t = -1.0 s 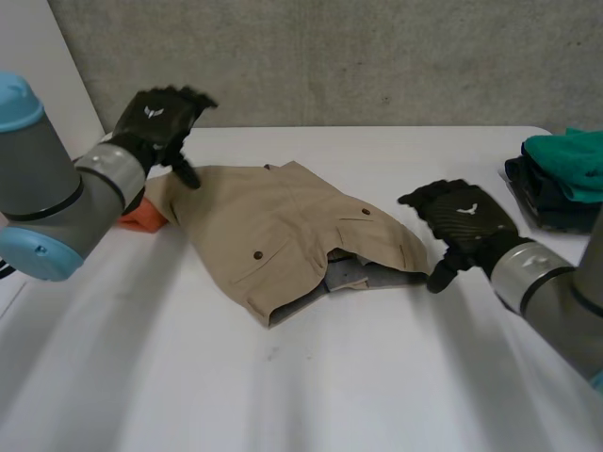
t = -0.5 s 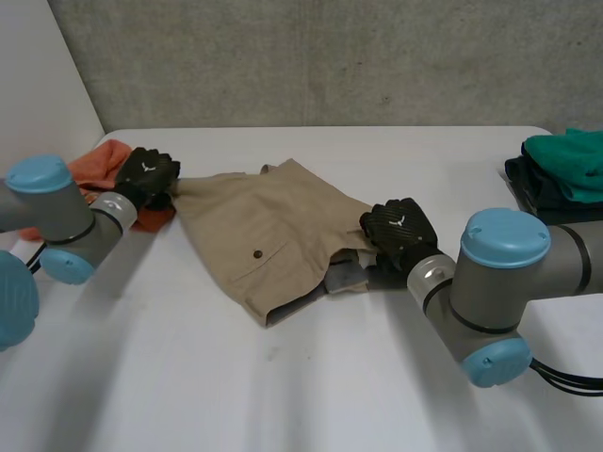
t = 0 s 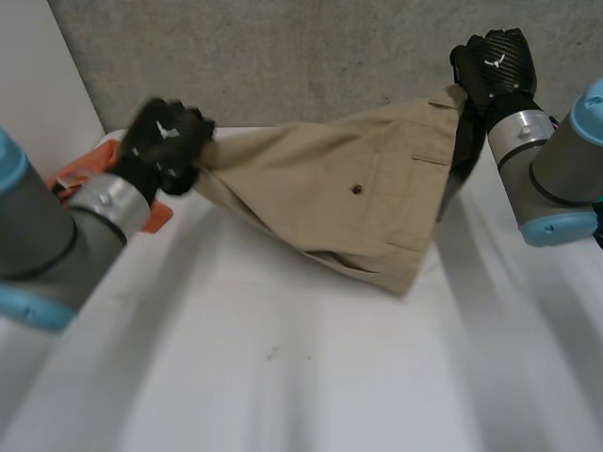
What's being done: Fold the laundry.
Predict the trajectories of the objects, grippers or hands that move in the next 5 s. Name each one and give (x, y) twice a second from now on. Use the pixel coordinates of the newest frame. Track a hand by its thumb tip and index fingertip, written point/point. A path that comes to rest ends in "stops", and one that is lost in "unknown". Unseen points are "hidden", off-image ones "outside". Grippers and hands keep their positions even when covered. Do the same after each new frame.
khaki shorts: (349, 184) (356, 212) (359, 232) (344, 202) (338, 152) (332, 205) (326, 259) (328, 271) (332, 272) (356, 295) (358, 254)
left black robot hand: (191, 179)/(212, 132) (214, 210)/(235, 159) (232, 227)/(252, 172) (234, 191)/(249, 137) outside outside (208, 170)/(222, 71) (222, 247)/(238, 161) (239, 343)/(258, 274) (242, 391)/(270, 327) (248, 224)/(265, 179)
right black robot hand: (468, 102)/(455, 64) (450, 228)/(426, 168) (433, 317)/(403, 246) (424, 271)/(408, 226) outside outside (468, 209)/(432, 135) (478, 234)/(447, 174) (490, 265)/(464, 223) (529, 300)/(499, 269) (477, 220)/(457, 185)

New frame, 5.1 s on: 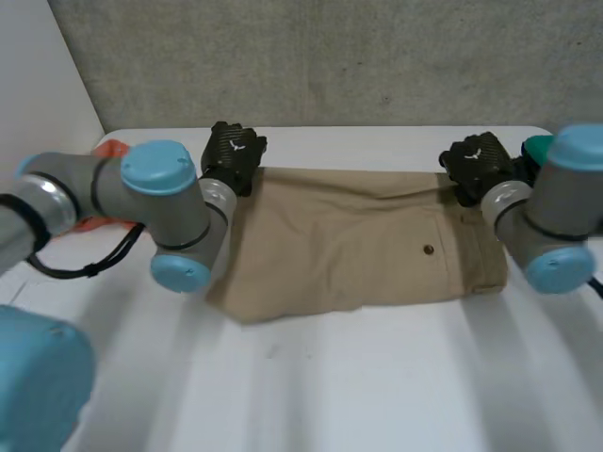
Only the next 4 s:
khaki shorts: (356, 241) (356, 252) (354, 261) (352, 269) (351, 274) (352, 276) (350, 277) (340, 263) (448, 139)
left black robot hand: (251, 184)/(264, 143) (251, 191)/(274, 108) (250, 195)/(272, 105) (248, 199)/(270, 101) (281, 189)/(305, 87) (304, 282)/(317, 204) (317, 223)/(351, 132) (338, 211)/(391, 114) (332, 180)/(392, 70)
right black robot hand: (460, 198)/(444, 162) (473, 240)/(450, 181) (399, 257)/(374, 205) (325, 275)/(298, 230) (367, 248)/(342, 175) (400, 285)/(374, 213) (404, 302)/(369, 221) (381, 283)/(357, 225) (415, 171)/(405, 124)

